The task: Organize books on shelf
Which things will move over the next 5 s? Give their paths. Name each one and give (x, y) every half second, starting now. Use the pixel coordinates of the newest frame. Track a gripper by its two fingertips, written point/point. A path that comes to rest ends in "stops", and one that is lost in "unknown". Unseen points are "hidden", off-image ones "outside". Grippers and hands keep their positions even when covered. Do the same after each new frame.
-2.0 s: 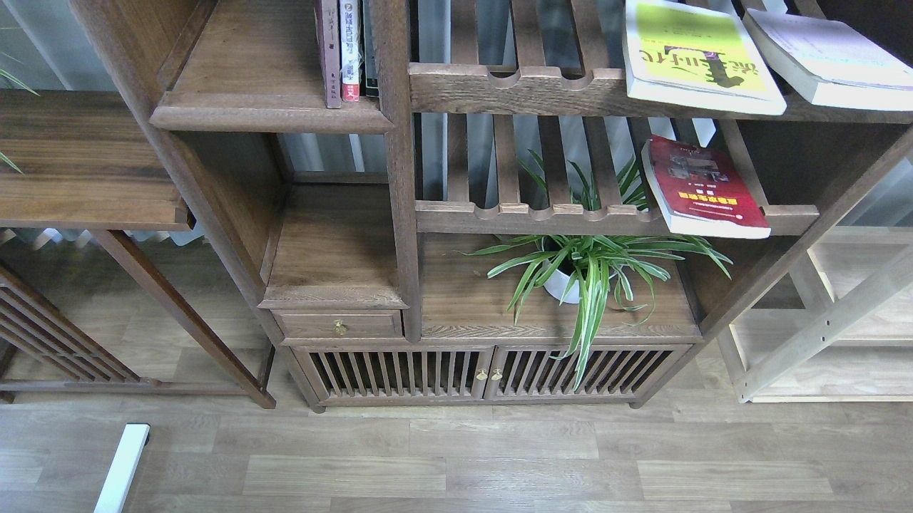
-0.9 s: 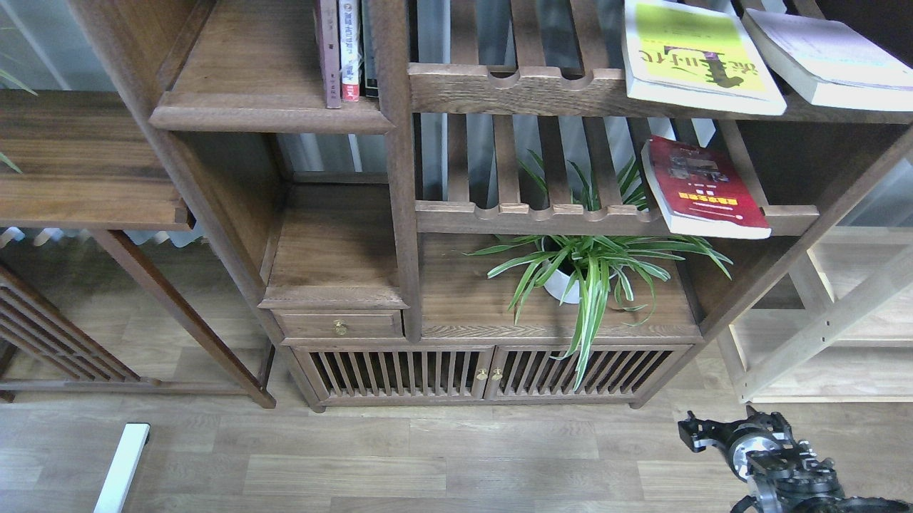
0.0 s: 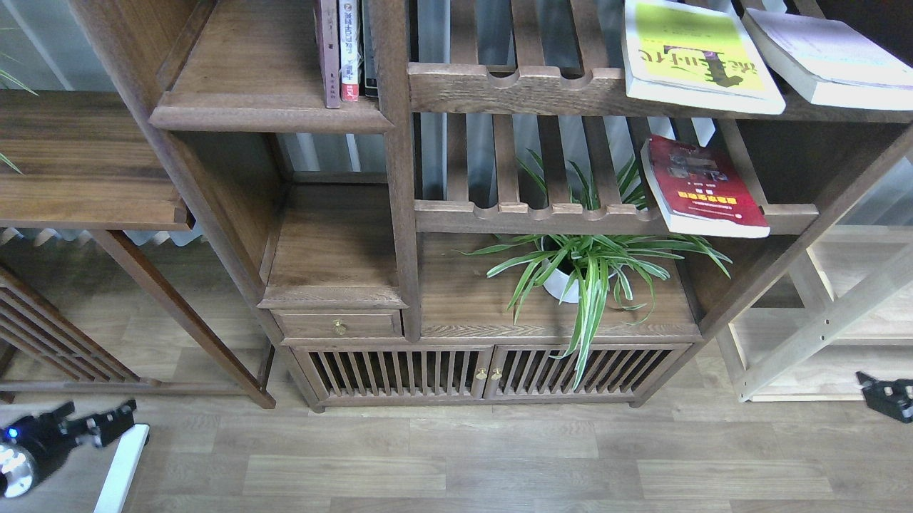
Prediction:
robot's left gripper: (100, 390)/(107, 444) (83, 316)/(91, 369) (149, 299)/(153, 350) (110, 261)/(122, 315) (128, 260)/(136, 316) (126, 260)/(137, 315) (144, 264)/(154, 319) (152, 268)/(161, 322) stops
robot's right gripper: (898, 331)/outside outside outside outside outside outside outside outside (907, 88)/outside (872, 73)/outside (843, 56)/(880, 57)

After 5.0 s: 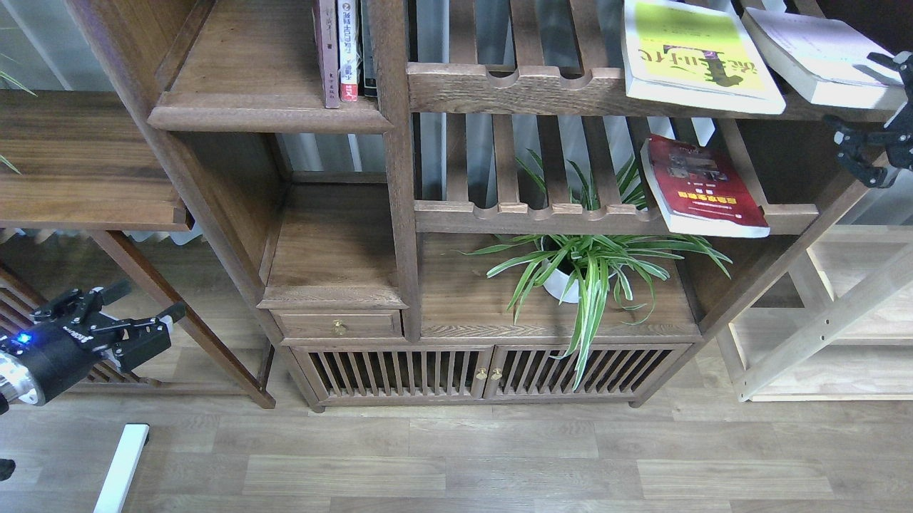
pale lavender book: (830, 58) (830, 58) (836, 54) (889, 17) (909, 9) (908, 67) (903, 173) hidden (909, 335) (833, 386) (680, 422)
robot's left gripper: (154, 267)/(163, 321) (151, 268)/(160, 321) (151, 268)/(160, 321) (151, 270)/(159, 323) (151, 276)/(159, 329) (157, 278)/(165, 331) (169, 288)/(177, 340) (194, 309)/(200, 360) (203, 343)/(209, 394) (224, 375)/(224, 426) (321, 405)/(307, 452)
robot's right gripper: (843, 57)/(880, 59) (867, 56)/(883, 55) (883, 71)/(883, 71) outside outside outside outside outside outside (883, 391)/(883, 391) (721, 422)/(721, 422)

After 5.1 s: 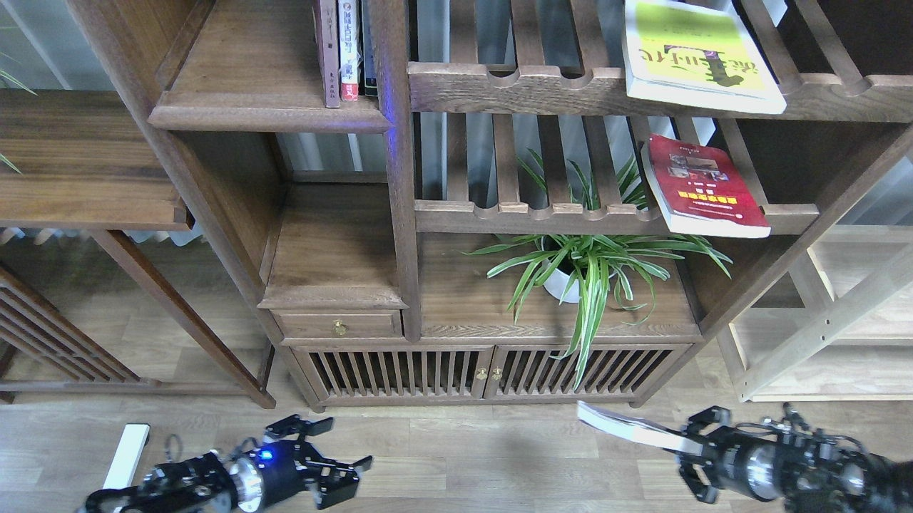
pale lavender book: (639, 429) (539, 416) (498, 416) (482, 414) (467, 410) (465, 403) (455, 392) (442, 386) (431, 376) stops
robot's left gripper: (349, 416)/(333, 462) (413, 460)/(384, 493) (424, 455)/(388, 473) (427, 434)/(392, 451) (428, 431)/(392, 448) (431, 418)/(395, 435) (432, 397)/(396, 411) (420, 378)/(389, 388) (416, 372)/(390, 381) (403, 376)/(403, 376) (401, 373)/(401, 373)
robot's right gripper: (683, 420)/(684, 420) (574, 401)/(574, 401) (495, 402)/(495, 402) (497, 401)/(498, 401) (495, 386)/(495, 386) (494, 382)/(494, 382) (483, 369)/(483, 369) (473, 365)/(473, 365) (455, 352)/(455, 352) (454, 351)/(455, 351) (448, 351)/(464, 345)

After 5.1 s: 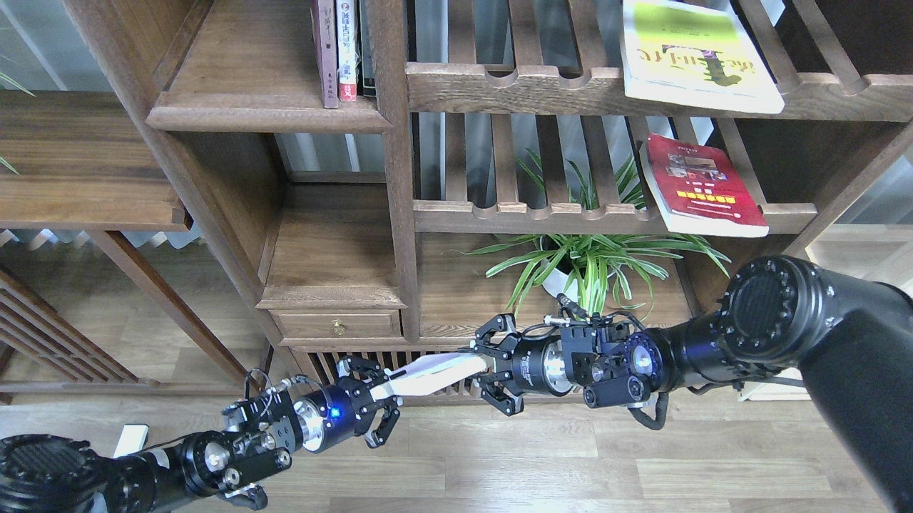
pale lavender book: (429, 376) (440, 381) (415, 371) (314, 318) (228, 203) (179, 121) (144, 75) (145, 27) (208, 19) (228, 22) (261, 25)
robot's left gripper: (402, 377)/(402, 377) (414, 396)/(414, 396) (385, 400)/(385, 400) (301, 355)/(301, 355) (229, 239)/(229, 239) (209, 168)/(209, 168) (146, 101)/(146, 101) (127, 30)/(127, 30) (191, 5)/(191, 5) (204, 6)/(204, 6) (267, 7)/(267, 7)
robot's right gripper: (449, 345)/(471, 339) (479, 367)/(511, 361) (613, 390)/(656, 396) (678, 409)/(723, 421) (683, 414)/(729, 427) (680, 414)/(725, 427) (673, 413)/(719, 426) (672, 411)/(716, 424) (675, 416)/(720, 429) stops

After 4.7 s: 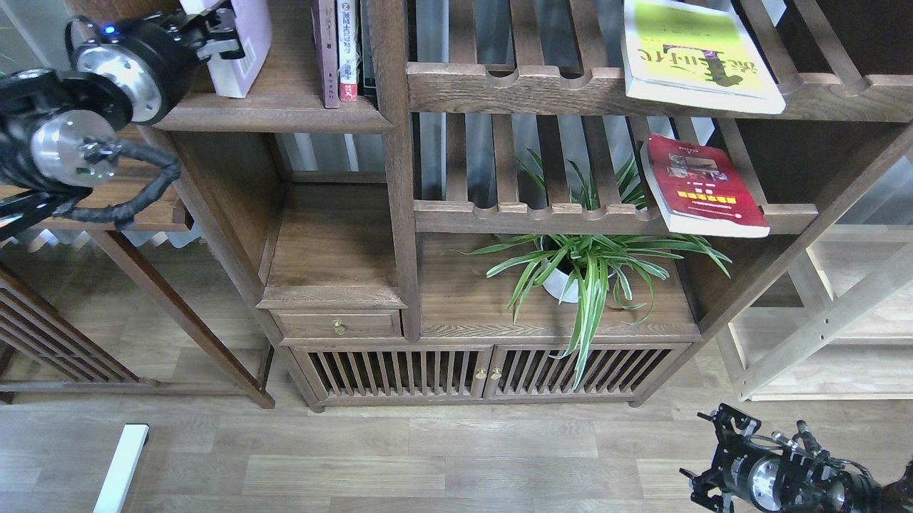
pale lavender book: (235, 24) (281, 26) (280, 28) (273, 29) stops
robot's left gripper: (224, 11)/(224, 11) (282, 14)/(282, 14) (276, 16)/(279, 34) outside/(257, 51) outside/(247, 61) (230, 6)/(241, 80) (217, 25)/(228, 103) (148, 168)/(148, 234) (170, 330)/(166, 388) (212, 443)/(205, 498) (244, 474)/outside
robot's right gripper: (675, 417)/(721, 430) (676, 420)/(721, 432) (674, 420)/(720, 433) (675, 423)/(720, 435) (675, 427)/(721, 439) (670, 433)/(716, 445) (669, 437)/(714, 449) (669, 436)/(715, 448) (676, 405)/(722, 417) (721, 350)/(767, 366) (834, 265)/(883, 287)

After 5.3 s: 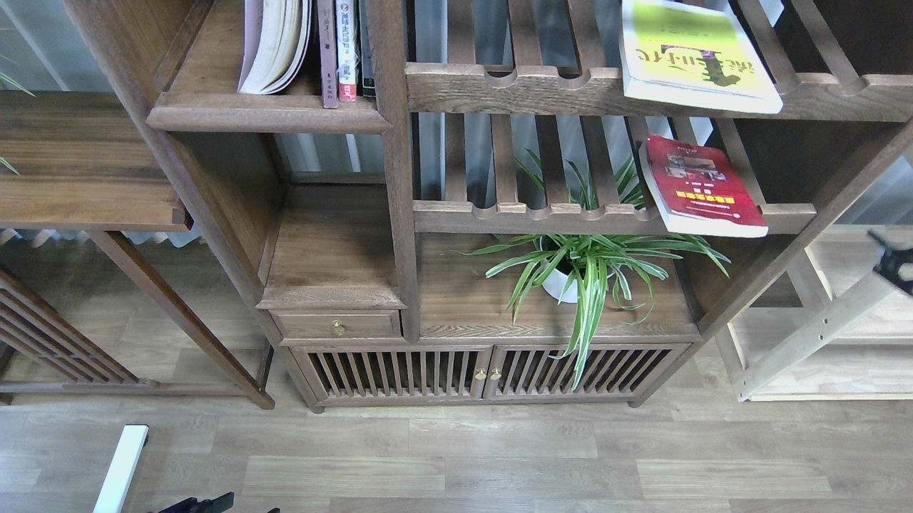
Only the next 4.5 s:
robot's left gripper: (258, 482)/outside (262, 489)/outside (259, 488)/outside (259, 486)/outside (253, 486)/outside (248, 486)/outside (247, 487)/outside (246, 486)/outside (244, 485)/outside (239, 484)/outside
robot's right gripper: (901, 165)/outside (855, 96)/(900, 109) (786, 68)/(827, 79) (780, 83)/(832, 86) (782, 57)/(836, 62) (724, 65)/(775, 67) (743, 58)/(794, 62) (733, 39)/(781, 43) (704, 43)/(737, 43) (691, 55)/(714, 55)

